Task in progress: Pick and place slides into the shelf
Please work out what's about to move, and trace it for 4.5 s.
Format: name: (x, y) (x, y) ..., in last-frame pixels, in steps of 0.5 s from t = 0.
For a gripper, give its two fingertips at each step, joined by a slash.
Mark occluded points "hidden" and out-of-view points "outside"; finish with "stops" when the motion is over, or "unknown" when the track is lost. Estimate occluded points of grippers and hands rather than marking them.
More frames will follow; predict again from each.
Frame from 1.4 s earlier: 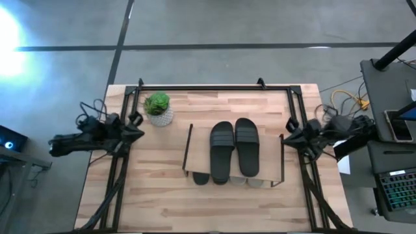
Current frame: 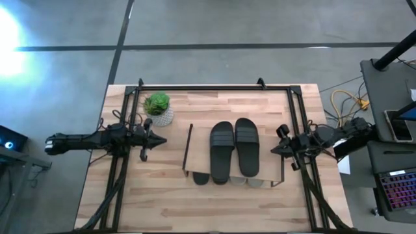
robot's right gripper: (271, 152)/(271, 152) (269, 134)/(269, 134) (267, 134)/(267, 134) (267, 142)/(267, 142) (267, 147)/(267, 146) stops

